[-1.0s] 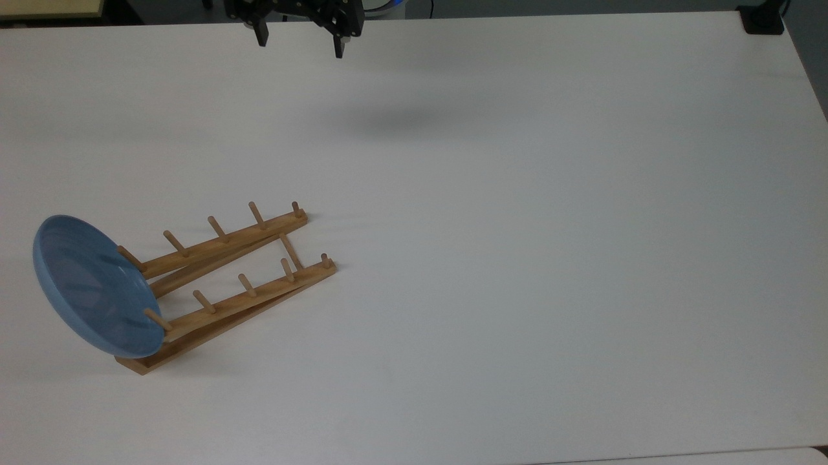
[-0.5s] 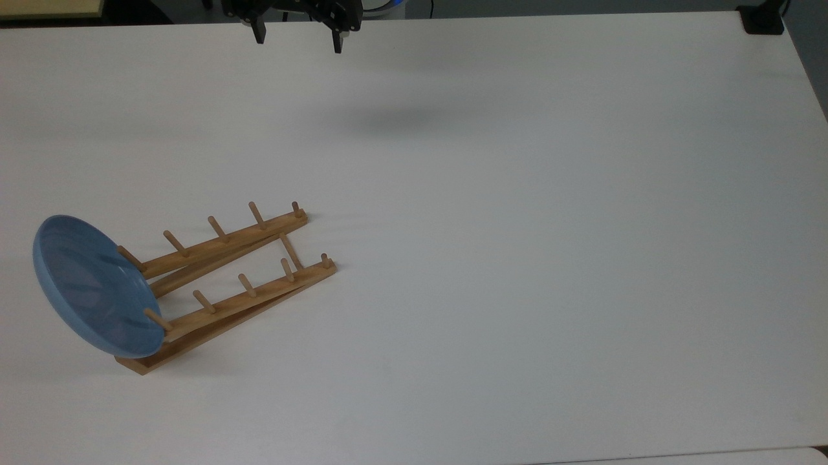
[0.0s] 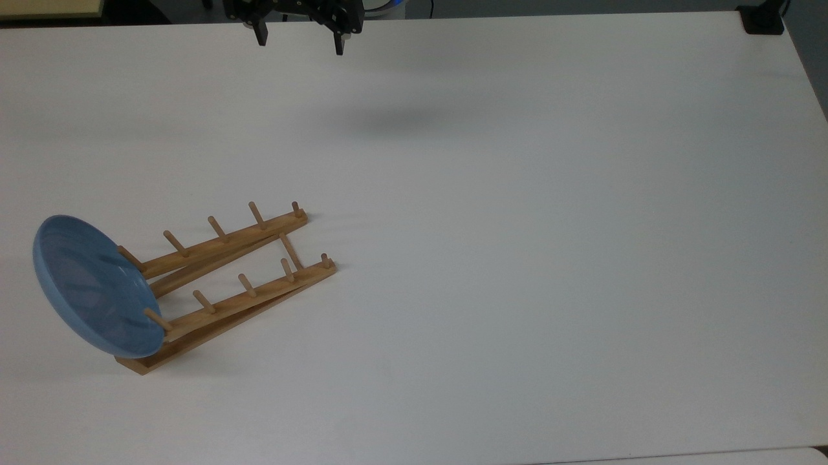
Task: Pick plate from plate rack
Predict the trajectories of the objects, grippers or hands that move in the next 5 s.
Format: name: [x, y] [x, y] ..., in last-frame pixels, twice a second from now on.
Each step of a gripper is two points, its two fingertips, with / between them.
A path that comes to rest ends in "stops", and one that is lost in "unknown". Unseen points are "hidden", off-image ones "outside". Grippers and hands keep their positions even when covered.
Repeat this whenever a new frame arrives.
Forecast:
blue plate: [98, 287] [98, 287] [98, 287] [98, 287] [98, 287] [98, 287] [98, 287] [98, 287] [98, 287] [97, 286] [80, 285]
gripper: [266, 41]/[337, 49] [267, 43]/[337, 51] [270, 58]/[339, 66] [248, 92]/[321, 102] [196, 120]/[278, 136] [114, 182]/[195, 201] [20, 192]/[99, 214] [9, 231]/[77, 249] [17, 242]/[63, 254] [26, 246]/[39, 250] [14, 242]/[20, 244]

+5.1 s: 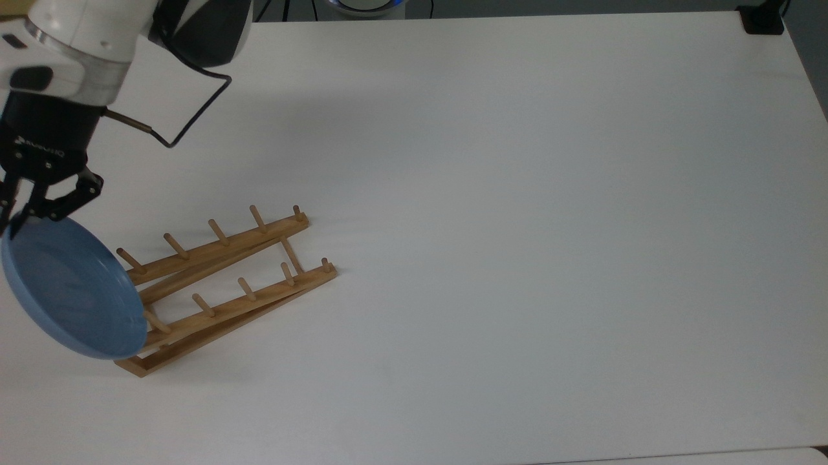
blue plate: [74, 285] [37, 248] [29, 226] [65, 194] [132, 166] [211, 164] [297, 171] [331, 170] stops
wooden plate rack: [211, 289] [211, 289] [211, 289] [209, 296] [206, 305] stops
gripper: [2, 235]/[9, 237] outside outside [1, 151]/[6, 153] [57, 136]/[62, 137] [151, 156]/[155, 156] [245, 183]/[248, 183] [278, 187]/[287, 184] [247, 185]/[295, 175] [281, 103]/[348, 105] unknown

